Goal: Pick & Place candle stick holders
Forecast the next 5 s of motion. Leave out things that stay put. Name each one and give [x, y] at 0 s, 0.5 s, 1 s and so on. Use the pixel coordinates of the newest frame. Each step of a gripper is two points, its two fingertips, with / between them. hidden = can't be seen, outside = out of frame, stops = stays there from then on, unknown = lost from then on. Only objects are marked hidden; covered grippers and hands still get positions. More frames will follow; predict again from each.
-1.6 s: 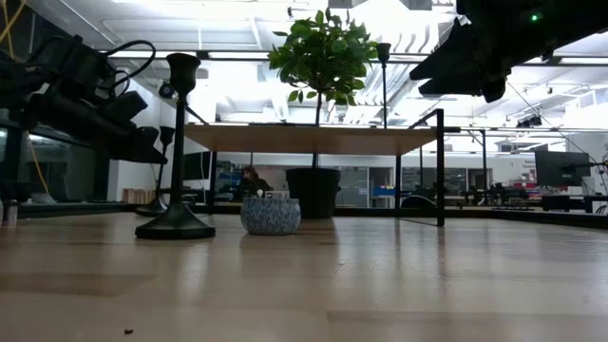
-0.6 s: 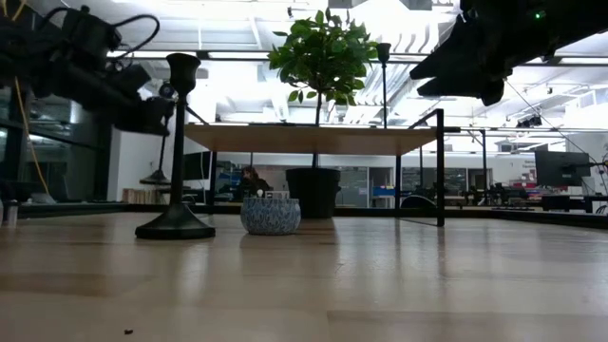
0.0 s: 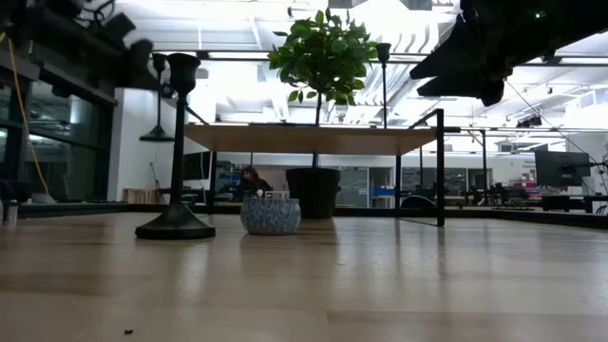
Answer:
black candlestick holder: [159, 98] [164, 68] [170, 38] [187, 29] [215, 26] [250, 31] [263, 34] [262, 37] [261, 39] [262, 45] [262, 47]
robot's left gripper: [163, 81]/[164, 81] [164, 38]/[165, 38] [169, 12]/[169, 11] [182, 6]/[182, 6] [217, 0]/outside [256, 1]/outside [260, 3]/[260, 2] [260, 5]/[260, 4] [260, 7]/[259, 6] [261, 13]/[261, 13] [261, 13]/[261, 12]
robot's right gripper: [409, 76]/[416, 91] [409, 76]/[416, 91] [409, 76]/[416, 91] [402, 57]/[408, 73] [375, 47]/[382, 64] [338, 26]/[346, 44] [287, 17]/[299, 34] [262, 25]/[274, 42] [254, 4]/[265, 25] [246, 6]/[255, 24] [249, 20]/[253, 27]

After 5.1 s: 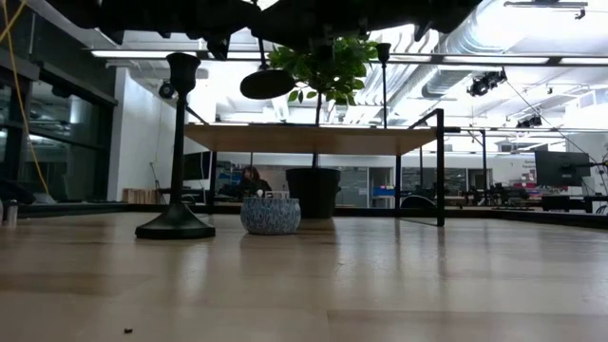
black candlestick holder: [262, 47] [263, 48] [264, 49] [269, 51] [296, 55] [323, 59] [351, 63] [372, 72] [376, 79] [377, 84] [372, 87]
robot's left gripper: [261, 13]/[261, 13] [261, 14]/[261, 13] [263, 20]/[259, 12] [265, 34]/[261, 21] [258, 48]/[257, 38] [243, 56]/[241, 46] [216, 54]/[215, 45] stops
robot's right gripper: [249, 21]/[252, 26] [250, 23]/[251, 24] [252, 25]/[252, 26] [257, 32]/[257, 32] [276, 43]/[276, 43] [313, 37]/[313, 37] [336, 53]/[337, 53] [364, 61]/[365, 61] [371, 72]/[371, 72] [372, 76]/[373, 76] [368, 84]/[368, 84]

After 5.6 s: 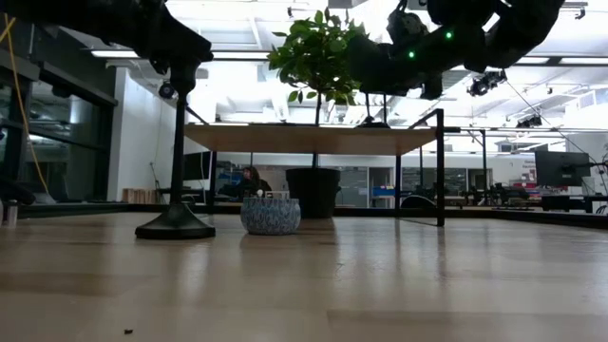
robot's left gripper: [213, 55]/[211, 45] [213, 55]/[211, 45] [213, 55]/[211, 45] [213, 55]/[211, 45] [213, 55]/[211, 46] [213, 56]/[211, 46] [212, 59]/[210, 49] [187, 86]/[177, 74] [170, 135]/[152, 126] [167, 143]/[147, 133] [192, 158]/[164, 145]
robot's right gripper: [361, 89]/[362, 89] [365, 92]/[365, 92] [361, 91]/[361, 91] [359, 95]/[360, 95] [361, 104]/[364, 105] [362, 101]/[365, 102] [378, 68]/[392, 71] [386, 48]/[402, 55] [391, 35]/[404, 44] [394, 29]/[407, 39] [395, 32]/[407, 42]

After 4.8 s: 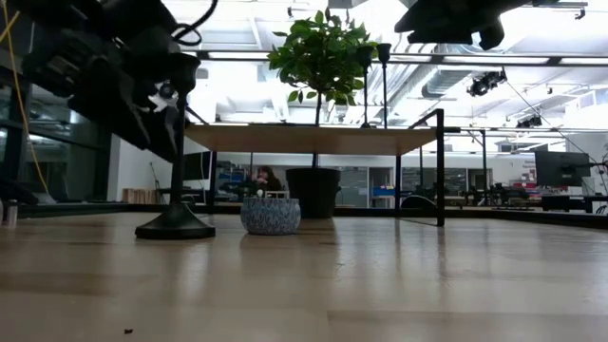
black candlestick holder: [178, 147] [178, 147] [178, 147] [178, 147] [178, 147] [179, 147] [186, 138] [214, 127] [226, 115] [234, 103] [237, 99]
robot's left gripper: [176, 159]/[150, 147] [194, 146]/[163, 129] [202, 134]/[169, 114] [204, 126]/[171, 106] [203, 135]/[172, 116] [196, 132]/[184, 125] [197, 122]/[194, 121] [228, 111]/[227, 111] [236, 99]/[235, 98] [242, 87]/[241, 86] [243, 83]/[242, 82]
robot's right gripper: [394, 29]/[407, 39] [396, 37]/[409, 47] [396, 37]/[409, 47] [396, 37]/[409, 47] [396, 37]/[408, 47] [396, 37]/[408, 48] [395, 37]/[408, 48] [388, 33]/[396, 48] [345, 74]/[352, 89] [299, 93]/[309, 107] [230, 92]/[246, 103]

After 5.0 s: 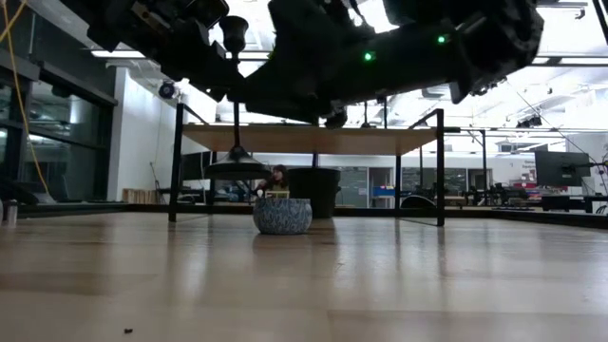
black candlestick holder: [237, 99] [240, 95] [239, 93] [239, 94] [245, 98] [286, 72] [372, 55] [387, 51] [387, 72] [387, 82] [391, 83]
robot's left gripper: [243, 83]/[242, 82] [247, 76]/[245, 75] [245, 76]/[244, 75] [246, 79]/[241, 75] [249, 92]/[238, 82] [236, 92]/[226, 83] stops
robot's right gripper: [230, 92]/[246, 103] [226, 96]/[242, 108] [232, 104]/[234, 106] [233, 105]/[234, 105] [238, 108]/[238, 108] [270, 86]/[270, 86] [373, 59]/[373, 59] [385, 51]/[385, 51] [381, 84]/[381, 84] [383, 90]/[383, 90] [384, 94]/[384, 94]

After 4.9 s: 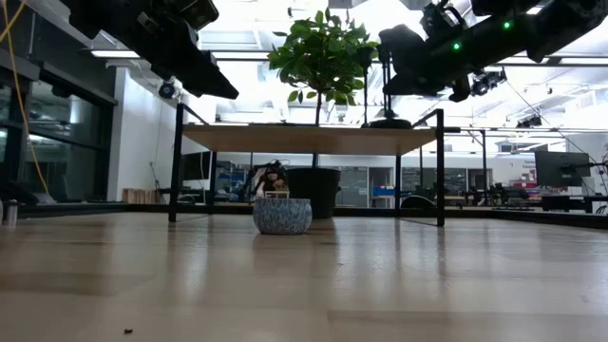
black candlestick holder: [389, 84] [400, 79] [401, 82] [402, 84] [402, 85] [402, 85] [402, 85] [402, 85] [402, 85] [401, 85] [397, 85]
robot's right gripper: [384, 93]/[384, 93] [393, 88]/[393, 88] [398, 94]/[398, 94] [398, 97]/[398, 97] [396, 98]/[396, 98] [396, 99]/[396, 99] [397, 100]/[397, 100] [397, 100]/[397, 100] [398, 101]/[398, 101] [397, 101]/[397, 101] [391, 101]/[391, 101]

